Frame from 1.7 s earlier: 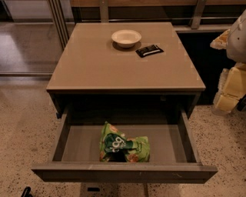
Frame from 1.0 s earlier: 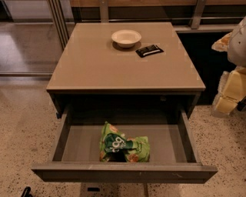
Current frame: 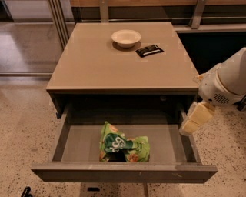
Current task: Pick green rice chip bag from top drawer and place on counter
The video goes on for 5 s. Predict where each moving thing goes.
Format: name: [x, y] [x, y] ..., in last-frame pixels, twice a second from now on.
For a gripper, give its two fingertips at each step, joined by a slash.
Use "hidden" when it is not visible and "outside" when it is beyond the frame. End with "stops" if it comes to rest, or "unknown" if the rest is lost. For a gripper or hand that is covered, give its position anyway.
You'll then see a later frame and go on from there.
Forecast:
robot gripper with yellow fingers: [183, 133]/[194, 79] [183, 135]/[196, 82] [179, 142]/[191, 91] [164, 150]/[172, 100] [153, 153]/[161, 105] [143, 154]/[153, 108] [133, 155]/[145, 111] [130, 152]/[141, 111] [126, 155]/[138, 113] [122, 157]/[135, 118] [120, 159]/[131, 124]

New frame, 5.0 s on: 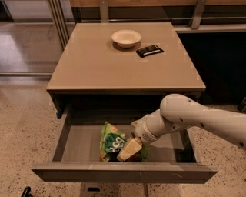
green rice chip bag: [123, 145] [123, 144] [123, 143] [124, 142] [124, 141] [127, 141] [131, 140] [146, 130] [174, 118] [193, 106] [187, 98]
robot gripper with yellow fingers: [120, 159]/[131, 124] [120, 150]/[125, 133] [120, 146]/[124, 135] [121, 144]/[124, 133] [122, 142]/[124, 132] [127, 143]/[127, 131] [131, 141]/[131, 128] [145, 132]/[145, 119] [172, 121]/[175, 107] [189, 109]/[194, 96] [183, 100]/[188, 87]

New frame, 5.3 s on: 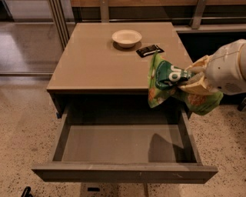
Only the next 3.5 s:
green rice chip bag: [183, 83] [181, 71] [181, 57] [178, 54] [175, 62] [172, 68] [170, 70] [170, 70]
robot gripper with yellow fingers: [178, 87]/[184, 73] [177, 73]/[182, 59] [176, 58]/[181, 46] [174, 55]/[178, 43] [170, 62]/[175, 50] [167, 67]/[171, 56] [165, 70]/[170, 59] [165, 70]/[170, 59]

